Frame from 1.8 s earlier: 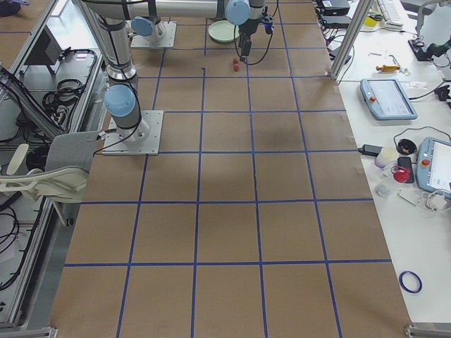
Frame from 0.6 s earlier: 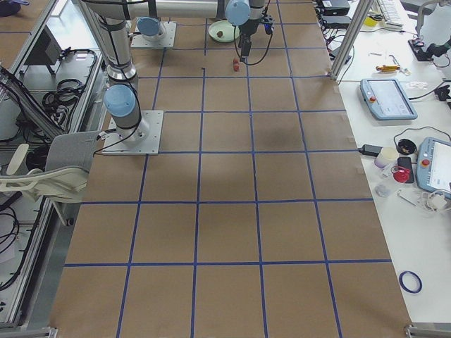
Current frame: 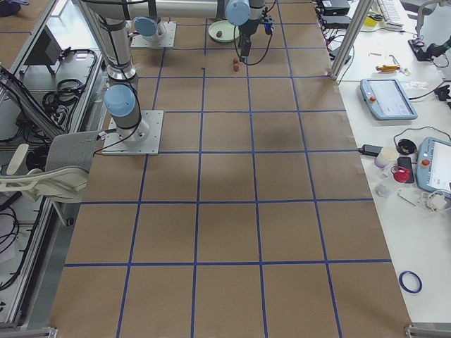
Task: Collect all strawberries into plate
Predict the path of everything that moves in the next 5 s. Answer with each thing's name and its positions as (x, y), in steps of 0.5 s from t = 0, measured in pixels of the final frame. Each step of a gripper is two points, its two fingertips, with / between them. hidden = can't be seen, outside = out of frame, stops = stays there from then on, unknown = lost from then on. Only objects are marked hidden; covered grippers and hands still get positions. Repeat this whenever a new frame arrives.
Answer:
robot's left gripper: (241, 19)/(241, 29) (240, 25)/(240, 35) (241, 32)/(242, 41) (241, 41)/(244, 48) (237, 49)/(242, 57) (233, 53)/(238, 61) (231, 55)/(235, 62) (233, 57)/(235, 61) (238, 48)/(239, 51) (236, 27)/(236, 30) (231, 18)/(230, 22)

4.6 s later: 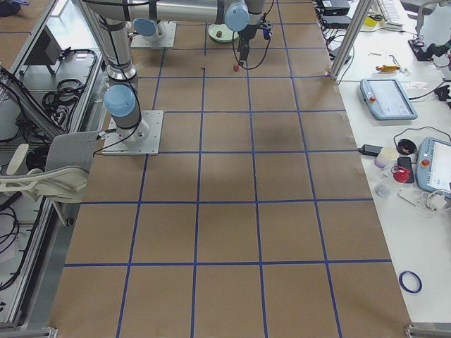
robot's left gripper: (235, 24)/(235, 28) (231, 18)/(230, 22) (234, 14)/(230, 23) (238, 20)/(236, 29) (242, 33)/(241, 41) (242, 46)/(243, 53) (239, 55)/(240, 62) (238, 60)/(238, 66) (236, 62)/(237, 67) (236, 64)/(236, 67) (239, 58)/(239, 61)

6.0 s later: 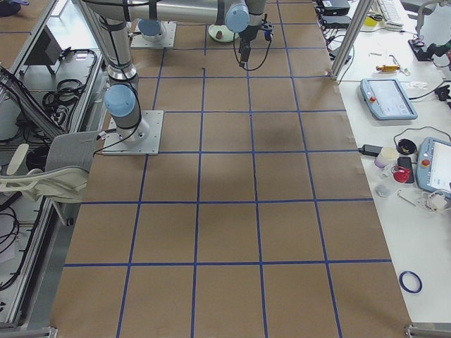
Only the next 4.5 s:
robot's left gripper: (237, 22)/(235, 24) (232, 19)/(230, 22) (234, 15)/(230, 23) (244, 10)/(241, 19) (245, 5)/(243, 14) outside/(237, 7) stops
robot's right gripper: (240, 54)/(241, 66) (240, 54)/(241, 66) (240, 54)/(241, 66) (242, 53)/(242, 65) (244, 53)/(244, 65) (246, 49)/(246, 62) (246, 48)/(246, 61) (246, 48)/(247, 61) (248, 45)/(248, 58) (247, 43)/(248, 56)

